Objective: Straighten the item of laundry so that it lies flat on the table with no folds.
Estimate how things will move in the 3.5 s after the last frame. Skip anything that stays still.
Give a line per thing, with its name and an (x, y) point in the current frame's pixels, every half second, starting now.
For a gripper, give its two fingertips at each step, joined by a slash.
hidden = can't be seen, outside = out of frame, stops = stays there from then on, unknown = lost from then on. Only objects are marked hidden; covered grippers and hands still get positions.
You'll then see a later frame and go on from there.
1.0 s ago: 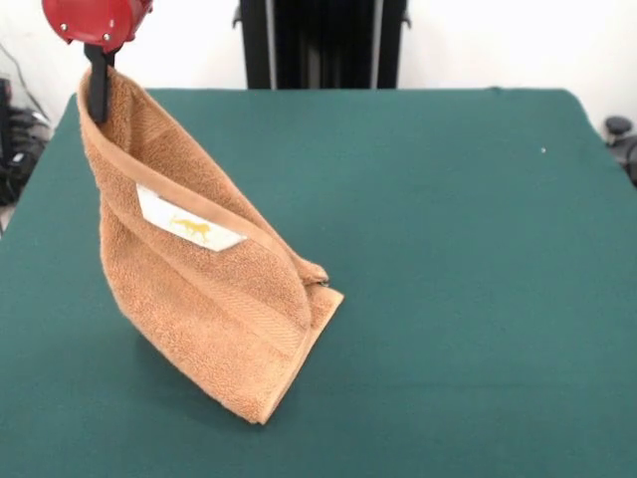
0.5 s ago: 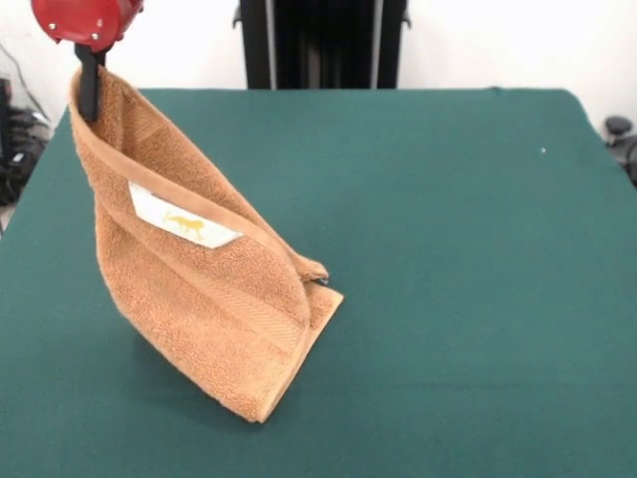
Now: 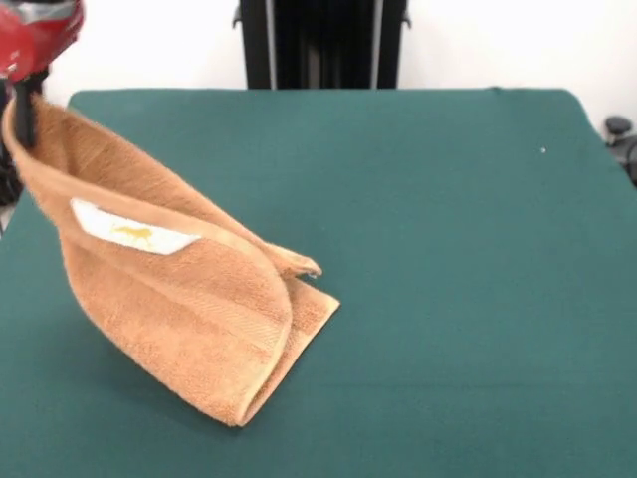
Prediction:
orange towel: (175, 269) (167, 307) (183, 323) (184, 322) (182, 322) (178, 321) (177, 320) (187, 323)
gripper: (32, 137)/(32, 137) outside (62, 253)/(62, 253) (53, 262)/(51, 240) (41, 257)/(39, 231) (30, 252)/(34, 226) (30, 249)/(36, 222) (43, 266)/(53, 241)

